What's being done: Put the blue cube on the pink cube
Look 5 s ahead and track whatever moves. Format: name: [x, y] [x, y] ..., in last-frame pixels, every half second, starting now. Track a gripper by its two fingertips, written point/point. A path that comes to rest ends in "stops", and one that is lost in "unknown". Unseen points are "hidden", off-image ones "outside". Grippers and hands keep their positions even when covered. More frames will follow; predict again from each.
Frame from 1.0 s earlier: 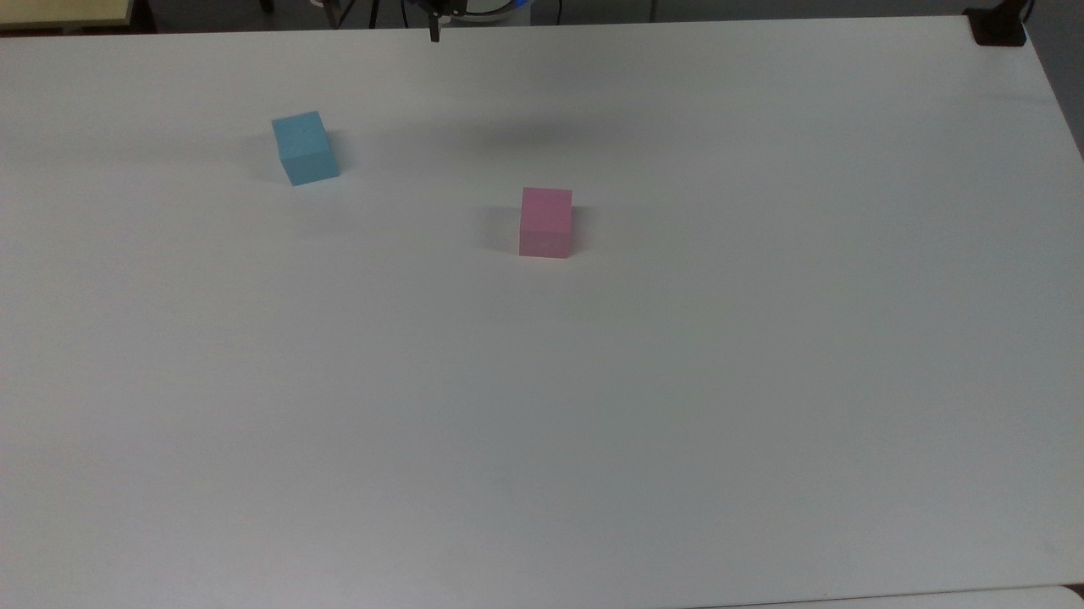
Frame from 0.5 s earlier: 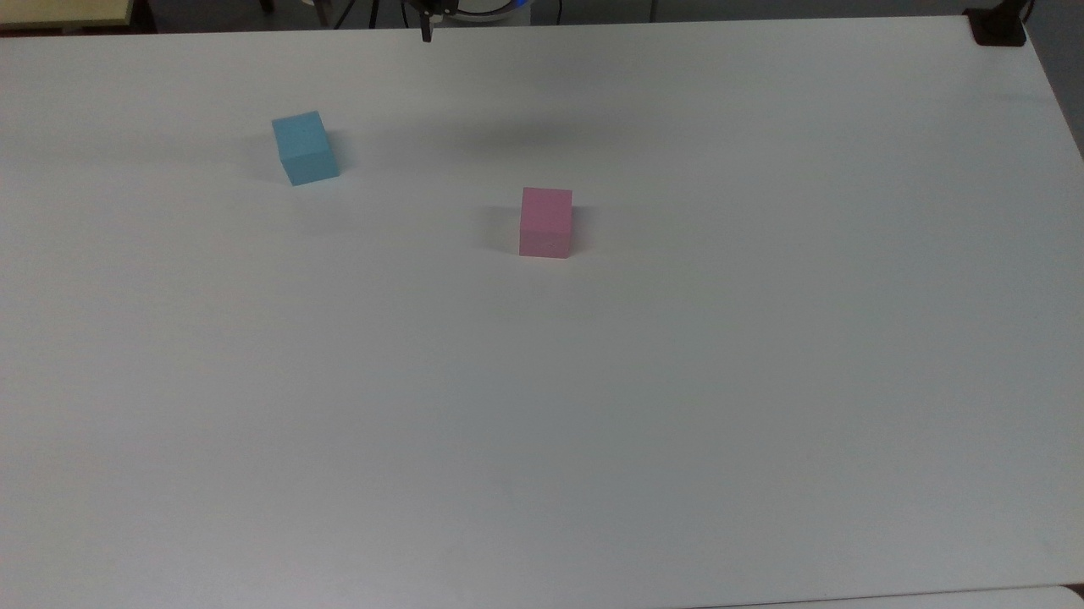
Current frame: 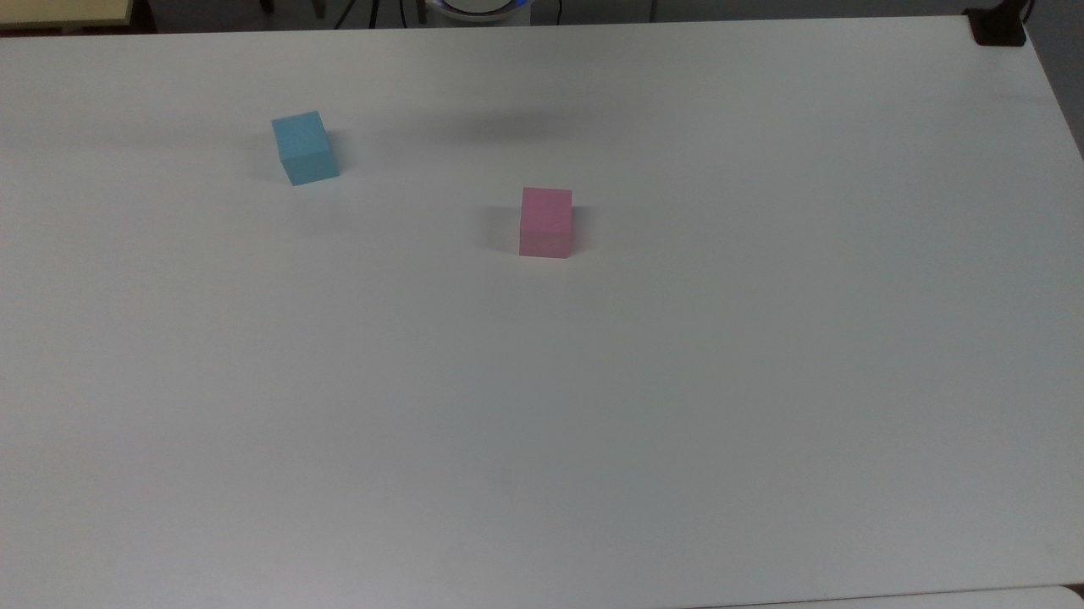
blue cube: [305, 149] [305, 149] [305, 149] [305, 149] [306, 134] [424, 134] [517, 173] [547, 198] [555, 191] stops
gripper: [315, 22]/[409, 25] [232, 49]/[315, 39] [247, 93]/[322, 80] [265, 147]/[334, 134] [280, 146]/[323, 137] [397, 138]/[446, 133] [492, 179]/[539, 177] [524, 204]/[570, 202] [536, 195]/[583, 193] [520, 183]/[597, 185] [417, 49]/[507, 61]

